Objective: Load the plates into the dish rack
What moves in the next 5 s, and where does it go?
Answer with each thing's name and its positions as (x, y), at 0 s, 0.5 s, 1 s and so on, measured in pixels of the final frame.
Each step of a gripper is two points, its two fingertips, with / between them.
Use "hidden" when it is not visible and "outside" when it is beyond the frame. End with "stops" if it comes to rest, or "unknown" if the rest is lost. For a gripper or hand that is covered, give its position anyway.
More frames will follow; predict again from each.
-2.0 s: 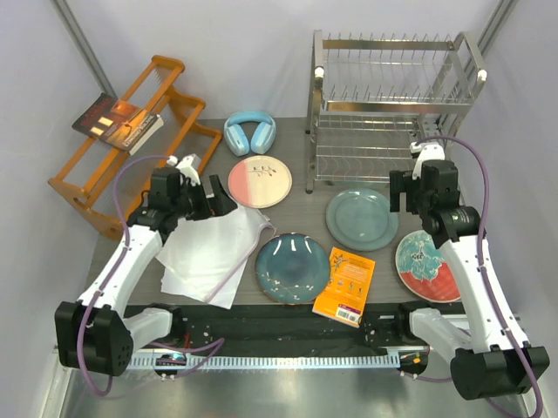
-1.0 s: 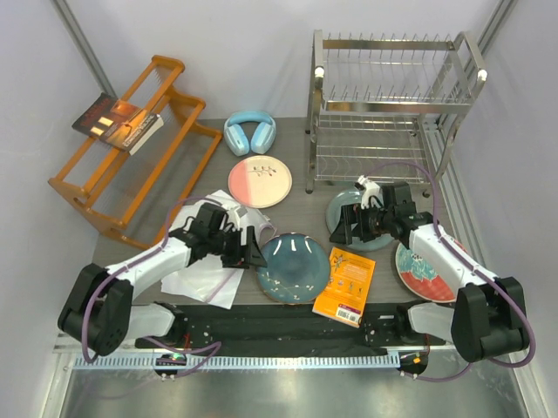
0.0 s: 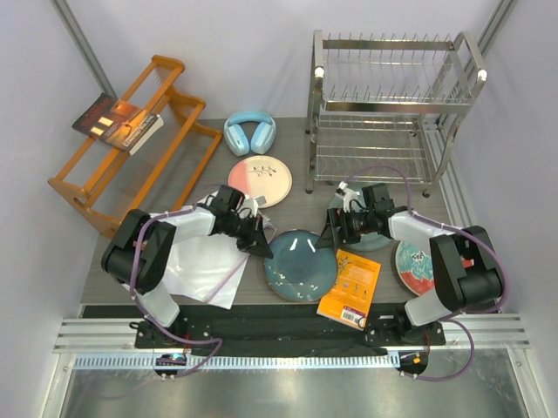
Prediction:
dark teal plate with white blossoms: (301, 266) (293, 262) (286, 258) (293, 253) (322, 191) (373, 70) (429, 33) (472, 26) (458, 39) (462, 44) (463, 47)
robot's left gripper: (271, 255)/(271, 255) (263, 248)/(264, 248) (260, 244)/(260, 244) (254, 238)/(261, 238) (223, 183)/(246, 194) (222, 173)/(247, 179) (226, 171)/(251, 176) (231, 171)/(255, 176) (233, 174)/(257, 179) stops
robot's right gripper: (316, 246)/(331, 243) (305, 241)/(317, 239) (298, 243)/(304, 241) (302, 240)/(303, 240) (322, 198)/(323, 197) (398, 66)/(401, 66) (453, 29)/(457, 29) (507, 16)/(511, 16) (483, 36)/(487, 35) (481, 47)/(485, 47) (485, 50)/(488, 50)

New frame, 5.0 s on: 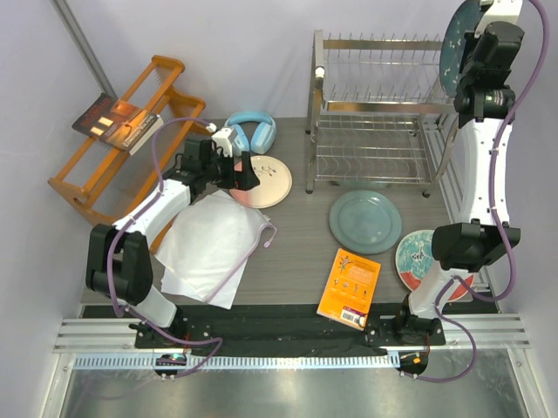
plain gray-green plate: (365, 222) (365, 222) (365, 222) (365, 222) (365, 222) (365, 222) (355, 223) (335, 225) stops
robot's left gripper: (235, 178)/(259, 181) (237, 180)/(260, 183) (240, 180)/(263, 183) (294, 209)/(308, 210) (324, 217)/(332, 212) (331, 220)/(335, 217) (322, 221)/(322, 221) (297, 223)/(297, 223) (296, 226)/(296, 226) (297, 228)/(297, 228) (297, 230)/(301, 228)
robot's right gripper: (485, 50)/(488, 50) (477, 48)/(496, 49) (483, 26)/(522, 28) (403, 164)/(427, 161) (379, 204)/(397, 207) (378, 209)/(396, 213) (376, 210)/(394, 214) (365, 219)/(380, 221) (354, 224)/(367, 228) (347, 225)/(353, 228) (347, 234)/(348, 235)

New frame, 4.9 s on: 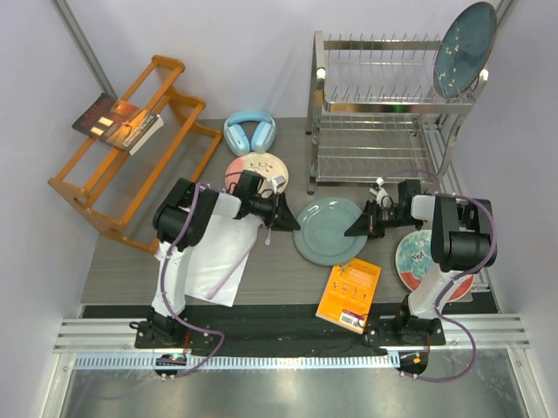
plain gray-green plate: (330, 231) (346, 192) (373, 107) (438, 23) (447, 31) (450, 34) (448, 40) (450, 44) (456, 44) (456, 45) (452, 46)
robot's left gripper: (297, 231)/(300, 228) (267, 213)/(285, 210) (242, 166)/(268, 169) (211, 148)/(242, 152) (210, 154)/(242, 159) (214, 158)/(244, 163) (216, 160)/(246, 165) (219, 163)/(248, 168) (221, 164)/(250, 168) stops
robot's right gripper: (346, 235)/(347, 236) (363, 196)/(365, 196) (395, 115)/(399, 114) (459, 28)/(464, 28) (460, 30)/(465, 29) (462, 36)/(467, 35) (457, 47)/(462, 47) (459, 54)/(463, 54) (470, 50)/(475, 50) (465, 57)/(469, 57) (455, 59)/(460, 59)

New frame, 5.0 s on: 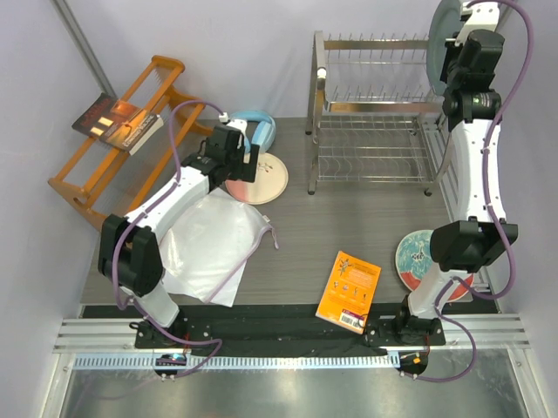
red plate with teal flower: (434, 266) (434, 266) (434, 266) (434, 266) (434, 266) (434, 266) (433, 266) (431, 266) (405, 255) (400, 244) (364, 201)
robot's left gripper: (221, 168)/(250, 172) (222, 169)/(252, 173) (224, 189)/(249, 199) (242, 193)/(266, 205) (333, 225)/(349, 238) (392, 240)/(407, 251) (395, 244)/(406, 248) (402, 251)/(403, 251) (379, 235)/(380, 235) (378, 221)/(378, 221) (339, 176)/(340, 176)
robot's right gripper: (455, 59)/(460, 59) (443, 41)/(474, 41) (423, 103)/(453, 101) (413, 194)/(441, 192) (445, 189)/(483, 196) (456, 181)/(493, 192) (450, 183)/(487, 193) (440, 196)/(473, 204) (430, 198)/(461, 204) (419, 195)/(447, 200) (396, 186)/(422, 188)

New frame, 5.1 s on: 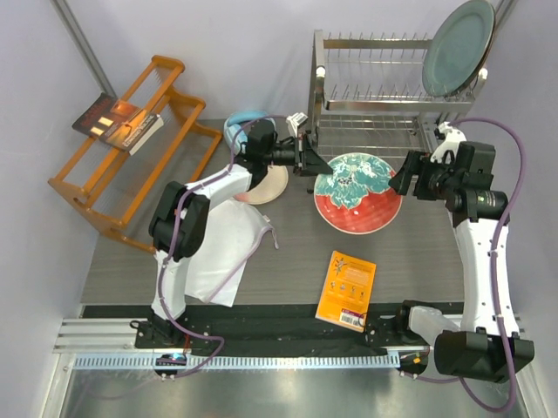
red plate with teal flower: (358, 193) (355, 198) (351, 201) (347, 199) (376, 119) (447, 19) (454, 28) (438, 36) (435, 42) (435, 45) (440, 47)
robot's left gripper: (333, 172)/(334, 171) (330, 174)/(330, 173) (327, 176)/(328, 176) (319, 175)/(323, 172) (257, 154)/(279, 163) (218, 159)/(248, 167) (226, 171)/(254, 178) (228, 172)/(256, 179) (228, 173)/(256, 181) (227, 173)/(255, 180) (223, 172)/(251, 180)
robot's right gripper: (391, 182)/(416, 185) (373, 179)/(392, 184) (366, 193)/(378, 198) (372, 192)/(374, 192) (411, 108)/(413, 108) (480, 12)/(484, 12) (482, 23)/(486, 23) (453, 34)/(457, 34) (445, 41)/(449, 41) (438, 40)/(454, 39) (465, 1)/(503, 1)

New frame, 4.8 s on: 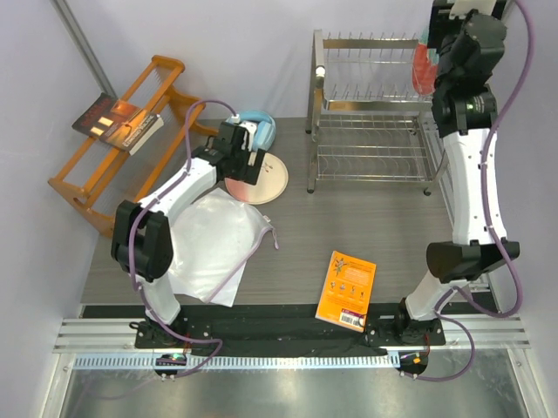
pink and cream plate: (256, 178) (256, 178) (256, 178) (262, 183) (268, 189) (271, 191) (272, 195) (272, 197) (275, 198) (274, 203) (285, 214)
white mesh bag with pink zipper: (212, 246) (212, 246) (212, 246) (212, 248) (212, 250) (212, 251) (213, 251) (214, 251) (215, 251) (215, 256) (215, 258)
robot's left gripper: (226, 169)/(253, 177) (216, 183)/(241, 187) (219, 186)/(239, 187) (233, 180)/(237, 180) (239, 187)/(239, 187) (242, 182)/(242, 182) (242, 195)/(242, 195) (237, 194)/(250, 194) (244, 197)/(247, 197) (242, 198)/(242, 198) (252, 201)/(252, 201)
robot's right gripper: (447, 16)/(482, 14) (455, 17)/(488, 18) (372, 126)/(390, 120) (359, 178)/(372, 173) (358, 176)/(371, 171) (355, 178)/(368, 173) (347, 199)/(358, 196) (344, 197)/(356, 195) (345, 199)/(357, 197) (344, 198)/(356, 197) (336, 216)/(347, 216)

